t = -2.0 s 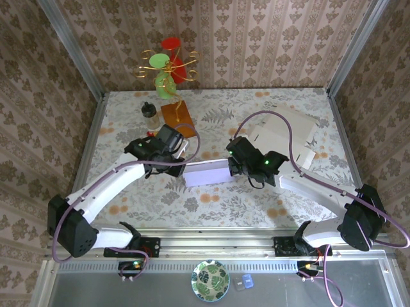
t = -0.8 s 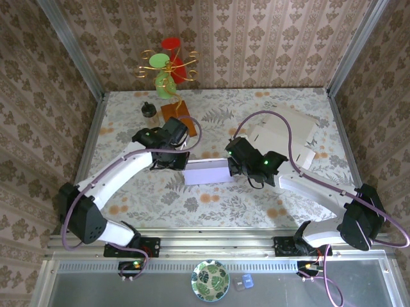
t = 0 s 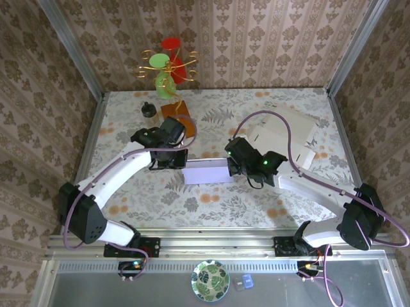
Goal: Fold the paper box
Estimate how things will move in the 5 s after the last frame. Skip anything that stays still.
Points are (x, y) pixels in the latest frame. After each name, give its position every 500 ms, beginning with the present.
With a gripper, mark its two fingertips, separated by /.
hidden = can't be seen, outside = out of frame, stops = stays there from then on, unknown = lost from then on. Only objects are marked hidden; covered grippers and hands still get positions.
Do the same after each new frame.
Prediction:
robot's left gripper: (181, 165)/(182, 165) (181, 167)/(182, 167) (181, 167)/(182, 167) (181, 167)/(182, 167) (181, 167)/(182, 167) (178, 170)/(185, 170) (170, 167)/(179, 162) (176, 169)/(182, 163) (178, 170)/(182, 166) stops
robot's right gripper: (235, 160)/(236, 160) (235, 161)/(235, 161) (231, 162)/(241, 164) (235, 154)/(238, 168) (233, 157)/(234, 167) stops

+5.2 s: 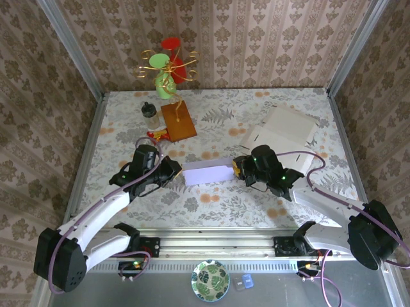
lavender paper box: (208, 171) (208, 171) (209, 171) (208, 172) (205, 184) (205, 184) (200, 184) (174, 186) (153, 182) stops
robot's left gripper: (181, 170)/(181, 169) (180, 169)/(180, 169) (181, 169)/(182, 169) (178, 172)/(182, 170) (176, 170)/(182, 167) (179, 170)/(185, 170) (177, 171)/(183, 170) (176, 172)/(182, 171) (184, 173)/(189, 171) (230, 170)/(235, 167) (245, 162)/(249, 157)
robot's right gripper: (233, 163)/(234, 168) (232, 151)/(236, 169) (228, 153)/(231, 169) (226, 162)/(228, 171) (225, 177)/(230, 191) (229, 164)/(240, 170) (220, 179)/(229, 181) (192, 180)/(198, 183) (184, 169)/(193, 176) (262, 145)/(267, 155) (273, 155)/(279, 165)

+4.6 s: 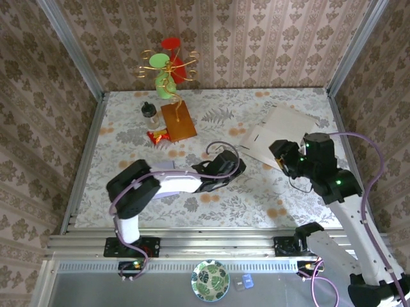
white cardboard box blank: (281, 139) (281, 139) (281, 139) (280, 136) (278, 131) (275, 127) (272, 123) (270, 122) (268, 119) (266, 115) (261, 124)
robot's left gripper: (237, 168)/(242, 164) (245, 161)/(249, 156) (249, 159)/(252, 154) (253, 156)/(255, 154) (254, 148)/(254, 148) (249, 133)/(249, 132) (249, 135)/(249, 134) (252, 137)/(253, 136) (254, 136)/(254, 136) (243, 142)/(247, 133) (208, 134)/(224, 139)
robot's right gripper: (270, 147)/(275, 157) (273, 155)/(279, 165) (273, 158)/(279, 168) (275, 158)/(281, 167) (275, 163)/(280, 172) (275, 159)/(276, 172) (272, 145)/(272, 157) (269, 132)/(268, 140) (270, 132)/(270, 132) (271, 123)/(271, 124) (274, 104)/(274, 104)

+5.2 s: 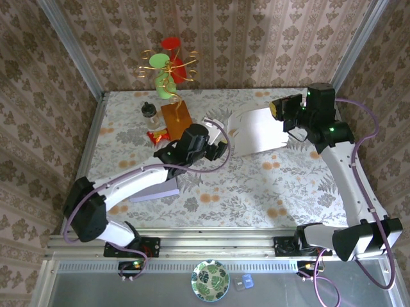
white cardboard box blank: (258, 130) (254, 133) (250, 139) (246, 149) (242, 159) (242, 161) (242, 162) (241, 165) (240, 166) (242, 165) (243, 164)
robot's left gripper: (209, 131)/(224, 141) (220, 124)/(233, 136) (229, 123)/(229, 124) (217, 137)/(218, 138) (213, 151)/(214, 152) (212, 152)/(213, 152) (210, 151)/(211, 152) (200, 141)/(210, 142) (192, 139)/(199, 136) (211, 156)/(219, 146) (206, 153)/(212, 144)
robot's right gripper: (272, 105)/(272, 105) (267, 113)/(267, 113) (265, 110)/(265, 111) (262, 107)/(264, 119) (242, 119)/(245, 129) (239, 125)/(240, 130) (239, 131)/(239, 131) (236, 137)/(236, 137) (235, 137)/(235, 137) (237, 136)/(237, 137) (240, 138)/(240, 138)

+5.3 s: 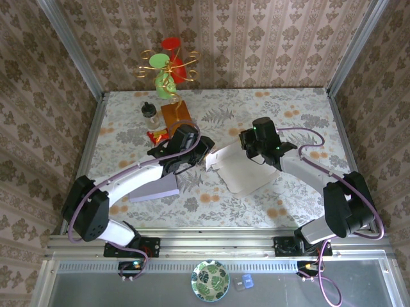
robot's left gripper: (207, 152)/(212, 145) (209, 149)/(214, 145) (211, 153)/(217, 151) (208, 152)/(218, 152) (190, 155)/(195, 155) (202, 163)/(207, 164) (208, 164)/(212, 167) (214, 163)/(217, 166) (214, 160)/(218, 163) (211, 158)/(216, 162) (209, 158)/(214, 160)
robot's right gripper: (241, 137)/(241, 138) (240, 136)/(240, 136) (240, 137)/(240, 137) (240, 136)/(240, 137) (237, 138)/(237, 138) (236, 138)/(236, 139) (235, 138)/(235, 138) (235, 138)/(235, 138) (235, 139)/(235, 139) stops

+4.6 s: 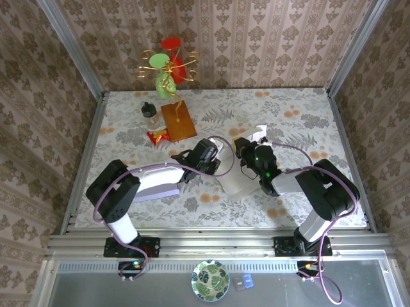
white cardboard box blank: (240, 164) (238, 164) (237, 163) (236, 163) (235, 162) (232, 146) (228, 134) (227, 135) (227, 138) stops
robot's left gripper: (210, 158)/(216, 161) (209, 157)/(213, 159) (206, 155)/(210, 156) (206, 152)/(208, 152) (205, 151)/(207, 151) (201, 139)/(202, 140) (205, 127)/(206, 127) (206, 135)/(207, 134) stops
robot's right gripper: (234, 139)/(234, 140) (232, 141)/(232, 141) (231, 141)/(231, 141) (231, 141)/(231, 141) (234, 140)/(234, 149) (270, 112)/(275, 122) (272, 116)/(276, 121) (261, 112)/(264, 114) (253, 113)/(256, 114) (248, 116)/(253, 116) (251, 118)/(258, 116)

